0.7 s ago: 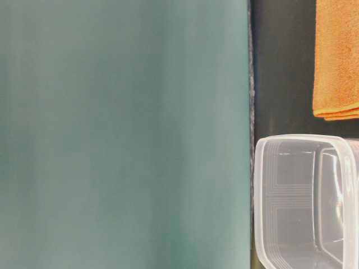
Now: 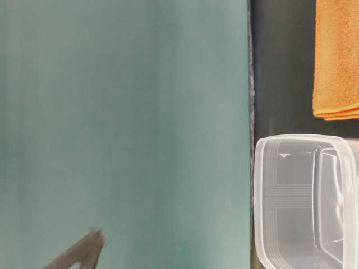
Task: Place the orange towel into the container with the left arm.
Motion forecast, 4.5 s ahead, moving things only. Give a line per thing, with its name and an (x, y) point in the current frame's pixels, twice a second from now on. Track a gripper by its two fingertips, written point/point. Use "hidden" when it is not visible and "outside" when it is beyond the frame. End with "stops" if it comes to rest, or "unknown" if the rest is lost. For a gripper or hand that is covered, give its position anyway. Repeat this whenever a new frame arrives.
orange towel: (338, 58) (338, 58) (338, 58) (333, 56) (321, 49) (304, 61) (271, 152) (262, 208) (292, 216) (312, 228)
black robot gripper: (99, 230)/(105, 238) (191, 157)/(196, 166) (282, 85)/(287, 94) (330, 35)/(333, 44) (308, 23)/(310, 30) (283, 35)/(286, 42) (251, 151)/(255, 159) (239, 223)/(243, 231) (225, 217)/(233, 229) (187, 211)/(200, 228)

